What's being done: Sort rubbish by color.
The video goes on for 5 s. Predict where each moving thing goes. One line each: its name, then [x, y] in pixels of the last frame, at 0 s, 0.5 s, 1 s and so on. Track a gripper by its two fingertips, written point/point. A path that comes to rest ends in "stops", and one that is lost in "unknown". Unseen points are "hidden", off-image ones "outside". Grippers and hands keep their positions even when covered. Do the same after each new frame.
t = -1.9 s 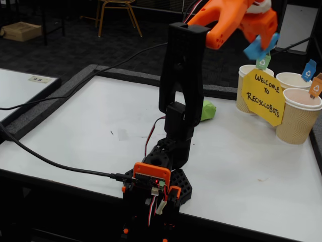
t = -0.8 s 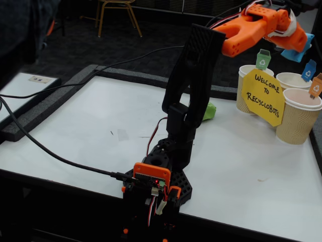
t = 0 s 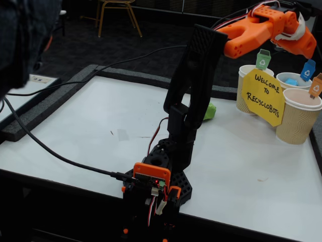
gripper: [309, 56]/[300, 51] [297, 72]/[295, 71] [264, 52]/[264, 52] [245, 34]/[245, 34] [232, 51]/[232, 51] [221, 62]/[221, 62] [215, 70]/[215, 70] [205, 91]/[205, 91] [208, 97]/[208, 97] [207, 104]/[199, 98] [210, 117]/[202, 112]

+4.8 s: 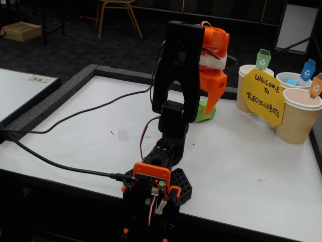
green crumpled paper: [204, 111] [211, 112] [215, 84] [227, 58] [239, 44] [247, 39] [254, 39] [255, 49] [256, 60] [254, 67] [254, 67]
gripper: [207, 115]/[198, 109] [214, 113]/[212, 112] [216, 93]/[214, 91] [226, 58]/[225, 56] [241, 50]/[240, 48] [249, 39]/[247, 38] [259, 42]/[257, 41] [269, 38]/[267, 38] [269, 38]/[260, 35] [269, 47]/[261, 43] [265, 56]/[265, 56]

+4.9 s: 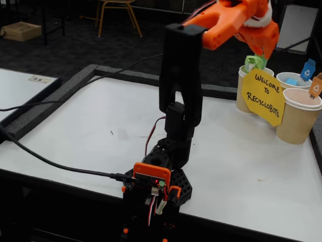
gripper: [267, 58]/[267, 58] [251, 49]/[251, 49] [234, 48]/[234, 48] [222, 48]/[222, 48] [206, 61]/[206, 61] [196, 93]/[196, 93] [190, 116]/[190, 116] [188, 123]/[188, 123] [186, 129]/[186, 129] [181, 131]/[181, 131] [181, 131]/[181, 131]

